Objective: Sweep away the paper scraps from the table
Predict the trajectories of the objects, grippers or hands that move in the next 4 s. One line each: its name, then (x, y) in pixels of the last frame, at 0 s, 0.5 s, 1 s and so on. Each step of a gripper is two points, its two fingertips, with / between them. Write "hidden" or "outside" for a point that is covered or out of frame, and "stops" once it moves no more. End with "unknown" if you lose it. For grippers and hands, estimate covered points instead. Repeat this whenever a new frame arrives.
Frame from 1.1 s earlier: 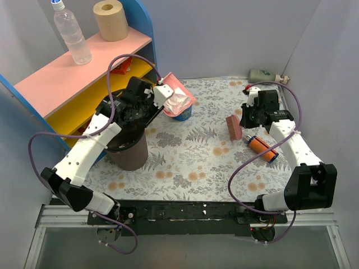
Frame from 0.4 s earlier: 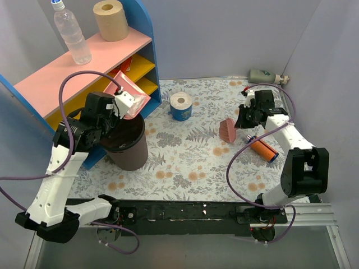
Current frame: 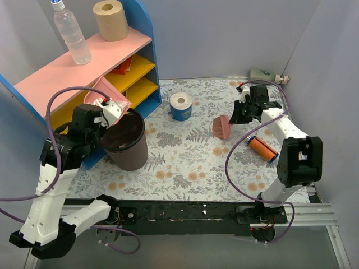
pink dustpan: (107, 101) (108, 116) (107, 112) (111, 89) (144, 65) (189, 101) (199, 149) (197, 156) (197, 156)
white paper scraps: (115, 107) (114, 123) (122, 135) (128, 141) (128, 141) (128, 141) hidden hidden hidden
pink hand brush: (224, 127) (221, 126) (220, 127) (221, 128) (228, 123) (239, 110) (247, 117) (242, 143) (225, 140)
robot's left gripper: (82, 128)/(87, 132) (73, 130)/(76, 136) (77, 124)/(78, 130) (74, 112)/(77, 119) (108, 79)/(112, 85) (173, 110)/(175, 115) (175, 155)/(177, 158) (172, 160)/(176, 167) (177, 139)/(185, 154)
robot's right gripper: (231, 122)/(232, 122) (227, 121)/(228, 121) (227, 124)/(228, 124) (228, 124)/(228, 124) (232, 123)/(233, 123) (247, 105)/(248, 105) (244, 108)/(245, 107) (232, 135)/(235, 128) (226, 129)/(240, 118)

